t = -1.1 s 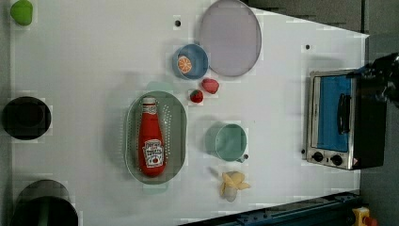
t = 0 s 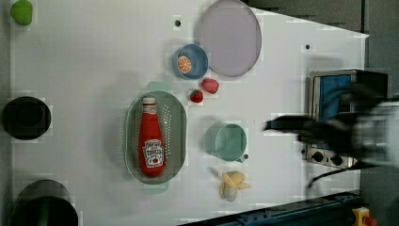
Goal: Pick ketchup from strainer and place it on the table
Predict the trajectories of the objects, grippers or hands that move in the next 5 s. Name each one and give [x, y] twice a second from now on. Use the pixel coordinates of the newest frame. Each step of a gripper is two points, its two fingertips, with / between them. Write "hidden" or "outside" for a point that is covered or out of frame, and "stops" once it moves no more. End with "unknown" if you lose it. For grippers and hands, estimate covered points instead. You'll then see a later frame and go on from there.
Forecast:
red ketchup bottle: [152, 139] [152, 139] [152, 139] [152, 138] [153, 136] [153, 134] [158, 135] [190, 125] [241, 99] [291, 74] [323, 65]
black robot gripper: [264, 126]/[298, 135] [188, 156]/[219, 160] [158, 154]/[184, 160] [141, 156]/[168, 158] [138, 150]/[166, 151] [140, 149]/[164, 151] [144, 151]/[169, 153] [174, 138]/[201, 143] [226, 110]/[252, 117] [277, 82]/[303, 91] [309, 72]/[334, 82]

